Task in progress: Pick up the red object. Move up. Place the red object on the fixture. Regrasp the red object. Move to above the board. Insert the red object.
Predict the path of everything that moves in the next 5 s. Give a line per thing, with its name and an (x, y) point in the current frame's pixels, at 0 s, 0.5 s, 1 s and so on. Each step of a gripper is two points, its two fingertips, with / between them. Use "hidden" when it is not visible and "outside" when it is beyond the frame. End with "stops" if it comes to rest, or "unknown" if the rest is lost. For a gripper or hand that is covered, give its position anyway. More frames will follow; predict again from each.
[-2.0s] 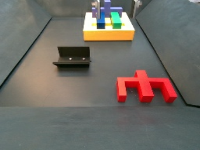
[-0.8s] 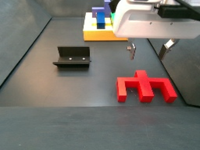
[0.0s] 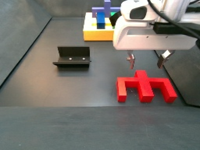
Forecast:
red three-pronged block: (145, 87) (145, 87) (145, 86) (145, 86) (145, 85) (145, 84) (142, 78) (136, 66) (129, 54) (117, 45) (107, 36)
gripper: (131, 66)/(157, 66) (129, 73)/(155, 72) (128, 78)/(154, 78) (135, 78)/(146, 79) (134, 77)/(145, 77) (134, 77)/(145, 77) (132, 76)/(144, 76) (135, 65)/(148, 65) (119, 48)/(132, 48) (110, 37)/(121, 38) (100, 29)/(111, 29)

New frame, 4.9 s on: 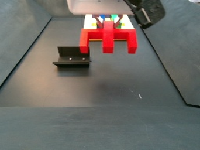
red three-pronged block: (108, 38) (100, 32) (92, 26) (85, 23) (78, 25) (70, 33) (68, 41) (71, 48) (72, 51) stops
gripper: (102, 31)/(113, 31) (93, 23)/(104, 23) (85, 17)/(97, 17) (79, 14)/(90, 14) (71, 17)/(82, 17) (63, 25)/(74, 25) (64, 33)/(74, 34) (66, 39)/(76, 40) (60, 39)/(82, 41) (56, 34)/(79, 37) (50, 28)/(75, 30)

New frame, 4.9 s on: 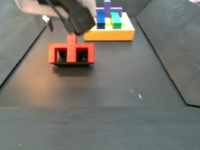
red three-pronged block: (72, 51) (72, 51) (72, 51) (72, 51) (72, 51) (72, 51) (72, 51) (71, 51) (69, 50) (67, 49) (67, 43)
gripper: (51, 29)/(75, 31) (49, 26)/(73, 28) (48, 25)/(72, 26) (49, 24)/(74, 25) (52, 31)/(76, 32) (55, 33)/(79, 33) (58, 40)/(81, 41) (57, 42)/(79, 44) (62, 40)/(72, 41) (63, 40)/(73, 41) (65, 41)/(75, 42)

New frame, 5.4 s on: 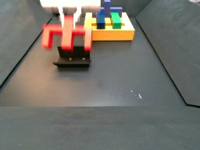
red three-pronged block: (67, 34) hidden hidden hidden hidden hidden (108, 1) (107, 3) (107, 6) (109, 7) (110, 8)
gripper: (63, 26)/(74, 26) outside outside outside outside outside outside outside outside/(111, 0) outside (105, 1)/(114, 1)

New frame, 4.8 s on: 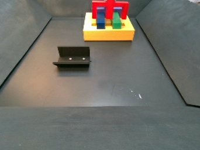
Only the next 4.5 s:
red three-pronged block: (110, 7) (109, 10) (109, 13) (108, 15) (108, 15) (108, 15) (109, 15) (109, 15) (109, 16) (109, 17)
gripper: outside/(114, 0) (105, 2)/(114, 2) (104, 6)/(112, 6) (104, 8)/(112, 8) (104, 8)/(112, 8) (104, 8)/(112, 8) (104, 8)/(113, 8) (105, 8)/(113, 8) (105, 8)/(113, 8) (105, 10)/(113, 10)

